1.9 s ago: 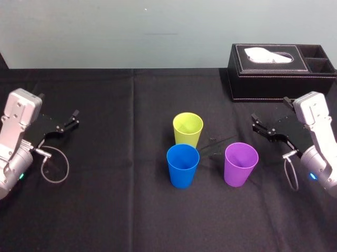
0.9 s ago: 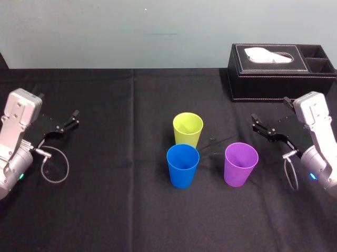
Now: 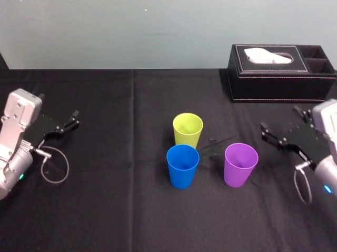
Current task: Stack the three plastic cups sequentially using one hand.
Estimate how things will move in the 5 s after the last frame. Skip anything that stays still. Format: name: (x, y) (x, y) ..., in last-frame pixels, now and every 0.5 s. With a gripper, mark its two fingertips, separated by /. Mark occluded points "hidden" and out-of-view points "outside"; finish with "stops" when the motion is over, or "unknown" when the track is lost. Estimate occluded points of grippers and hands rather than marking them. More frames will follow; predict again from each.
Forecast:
purple plastic cup: (240, 164) (240, 164) (240, 164) (240, 164) (240, 164) (240, 164) (240, 164) (240, 164) (239, 164) (237, 152) (226, 119)
robot's right gripper: (262, 123)/(292, 109) (269, 162)/(297, 143) (254, 190)/(280, 168) (242, 182)/(268, 163) (229, 173)/(255, 156) (226, 165)/(252, 149) (220, 162)/(247, 147) (218, 162)/(245, 146) (221, 160)/(242, 147) (221, 147)/(241, 136) (209, 112)/(229, 100)

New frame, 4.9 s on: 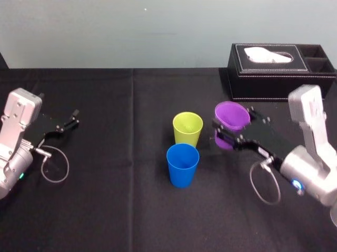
purple plastic cup: (231, 125) (205, 97) (196, 103) (187, 109) (188, 116) (188, 120) (188, 124) (188, 129) stops
robot's right gripper: (212, 119)/(232, 107) (187, 92)/(206, 80) (171, 96)/(190, 84) (170, 106)/(189, 94) (172, 112)/(190, 100) (173, 117)/(191, 104) (172, 121)/(190, 108) (170, 122)/(192, 107) (174, 115)/(199, 98) (197, 126)/(222, 109) (222, 178)/(243, 154)

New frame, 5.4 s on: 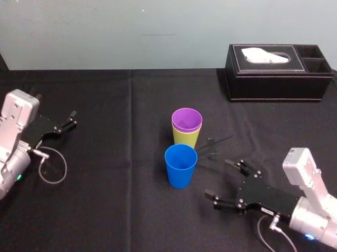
blue plastic cup: (183, 165) (183, 165) (183, 165) (183, 165) (183, 165) (182, 166) (181, 166) (181, 160) (182, 140) (185, 110) (188, 98)
robot's right gripper: (206, 191)/(225, 165) (188, 187)/(206, 161) (177, 179)/(196, 154) (167, 174)/(186, 150) (164, 171)/(183, 147) (164, 171)/(183, 147) (166, 168)/(181, 150) (166, 165)/(180, 147) (165, 142)/(180, 123) (168, 105)/(183, 89) (174, 93)/(189, 79)

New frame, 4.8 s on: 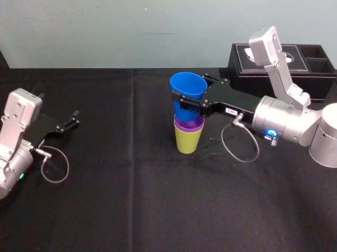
blue plastic cup: (188, 96) (188, 101) (188, 105) (187, 113) (187, 117) (187, 119) (187, 120) (188, 125) stops
robot's right gripper: (172, 94)/(187, 79) (175, 96)/(190, 83) (174, 101)/(189, 88) (172, 111)/(186, 98) (172, 116)/(186, 103) (172, 117)/(187, 104) (170, 119)/(188, 103) (169, 119)/(189, 102) (184, 104)/(207, 88) (210, 98)/(237, 87) (220, 112)/(248, 102)

